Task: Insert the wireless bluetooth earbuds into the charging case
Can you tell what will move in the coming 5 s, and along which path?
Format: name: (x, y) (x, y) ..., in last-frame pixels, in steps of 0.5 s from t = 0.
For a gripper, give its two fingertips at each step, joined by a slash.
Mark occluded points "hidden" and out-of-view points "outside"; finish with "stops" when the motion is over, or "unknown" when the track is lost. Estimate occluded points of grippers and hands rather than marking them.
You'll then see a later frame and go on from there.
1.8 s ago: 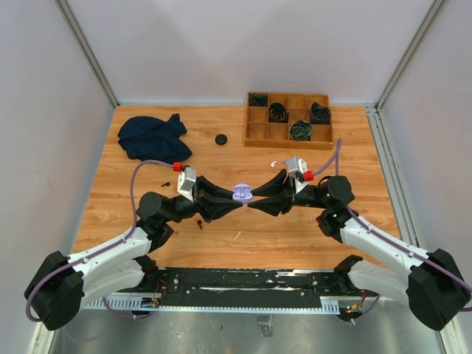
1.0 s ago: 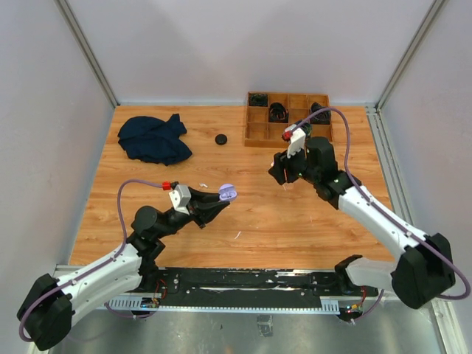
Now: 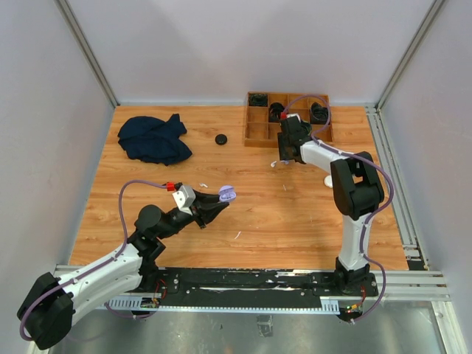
purple charging case: (227, 194) (227, 194) (227, 194) (227, 194) (227, 194) (227, 194) (227, 194) (226, 195) (224, 192) (222, 187) (226, 183)
robot's left gripper: (225, 197)/(228, 202) (225, 197)/(228, 202) (225, 197)/(228, 202) (225, 197)/(228, 202) (225, 197)/(228, 202) (225, 197)/(228, 202) (225, 197)/(228, 202) (225, 198)/(228, 203) (222, 195)/(226, 199) (222, 191)/(225, 196) (225, 186)/(229, 191)
robot's right gripper: (285, 155)/(294, 155) (285, 164)/(294, 163) (286, 165)/(294, 162) (282, 160)/(290, 155) (282, 166)/(288, 162) (285, 165)/(289, 162) (286, 164)/(290, 161) (286, 164)/(289, 162) (283, 164)/(286, 162) (265, 164)/(268, 161) (245, 179)/(247, 176)

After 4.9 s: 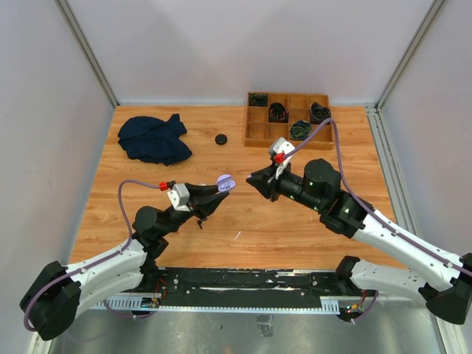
purple charging case: (226, 183) (228, 184) (228, 184) (228, 184) (228, 184) (229, 184) (232, 193) (239, 197) (240, 198) (242, 197) (251, 191)
robot's left gripper: (225, 186)/(228, 191) (228, 187)/(231, 192) (229, 187)/(231, 193) (229, 188)/(231, 193) (229, 188)/(231, 193) (229, 188)/(231, 193) (231, 196)/(233, 202) (238, 200)/(239, 206) (239, 199)/(241, 205) (240, 197)/(242, 202) (248, 191)/(251, 193)
robot's right gripper: (247, 178)/(250, 174) (233, 180)/(236, 177) (228, 180)/(231, 176) (228, 180)/(231, 177) (227, 181)/(231, 176) (227, 186)/(234, 175) (241, 200)/(251, 172) (242, 217)/(244, 183) (241, 224)/(239, 192) (245, 218)/(247, 185) (258, 204)/(275, 180)

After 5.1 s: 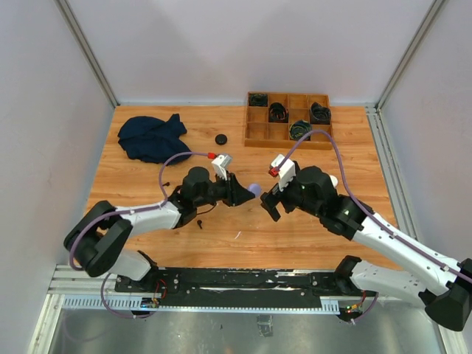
purple charging case: (254, 190) (267, 199) (273, 212) stops
white charging case: (330, 181) (330, 181) (330, 181) (330, 181) hidden (330, 181) (330, 181) (330, 181) (324, 182) (306, 178) (288, 170)
robot's left gripper: (252, 194)/(254, 195) (269, 206)/(272, 206) (270, 215)/(278, 213) (252, 212)/(267, 209) (220, 191)/(240, 189) (193, 165)/(219, 169) (184, 175)/(209, 179) (180, 172)/(205, 174) (184, 171)/(208, 174) (194, 172)/(214, 174) (208, 175)/(223, 176)
robot's right gripper: (262, 203)/(281, 182) (268, 200)/(290, 182) (269, 199)/(292, 181) (273, 197)/(296, 181) (286, 184)/(311, 175) (303, 181)/(330, 177) (323, 177)/(348, 182) (323, 177)/(341, 182) (321, 183)/(334, 186) (301, 175)/(313, 177) (274, 164)/(286, 165)

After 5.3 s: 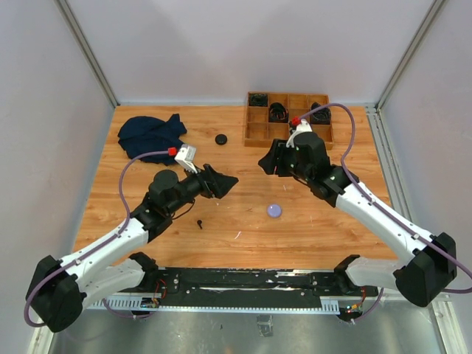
white charging case: hidden hidden (252, 168) (251, 169) (246, 174) (241, 175) (242, 183) (243, 188) (244, 190) (248, 192) (247, 200)
robot's left gripper: (223, 175)/(237, 177) (237, 173)/(250, 177) (245, 170)/(254, 174) (250, 171)/(255, 173) (245, 177)/(248, 178) (240, 178)/(242, 181) (241, 186)/(242, 190) (242, 189)/(242, 193) (242, 190)/(242, 195) (242, 189)/(244, 204) (245, 191)/(246, 206)
robot's right gripper: (261, 162)/(273, 162) (251, 164)/(263, 164) (248, 166)/(260, 166) (246, 167)/(257, 167) (246, 168)/(267, 163) (251, 181)/(265, 162) (249, 196)/(252, 176) (247, 196)/(247, 182) (247, 194)/(247, 189) (252, 195)/(252, 190) (250, 204)/(250, 199)

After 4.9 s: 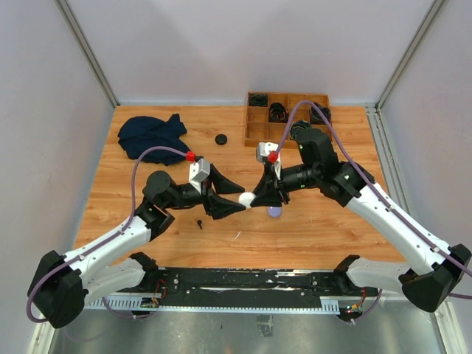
white charging case: (247, 200) (247, 199) (244, 198) (242, 197) (242, 197) (242, 198) (242, 198) (236, 193) (228, 189) stops
robot's left gripper: (244, 190)/(246, 206) (245, 198)/(246, 204) (243, 197)/(243, 202) (241, 197)/(242, 202) (241, 197)/(242, 203) (241, 200)/(242, 206) (241, 202)/(242, 208) (237, 197)/(239, 202) (226, 192)/(229, 196) stops
robot's right gripper: (250, 204)/(250, 198) (249, 203)/(249, 197) (246, 209)/(247, 189) (242, 204)/(246, 180) (243, 199)/(249, 175) (246, 195)/(254, 170) (247, 192)/(257, 166) (247, 189)/(258, 165) (257, 175)/(269, 160) (262, 166)/(272, 157) (264, 168)/(274, 161)

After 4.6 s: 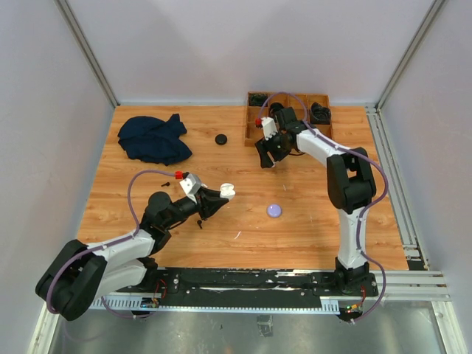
white earbud: (274, 164) hidden (272, 167) (272, 168) (272, 168) (273, 169) (273, 170) (276, 173) hidden hidden (240, 184)
robot's right gripper: (262, 166)/(273, 158) (266, 170)/(275, 163) (270, 174)/(276, 170) (273, 162)/(278, 159) (271, 165)/(277, 162) (266, 169)/(271, 165) (269, 168)/(272, 166) (272, 172)/(275, 171) (263, 165)/(266, 162) (249, 172)/(252, 168) (238, 185)/(240, 181)

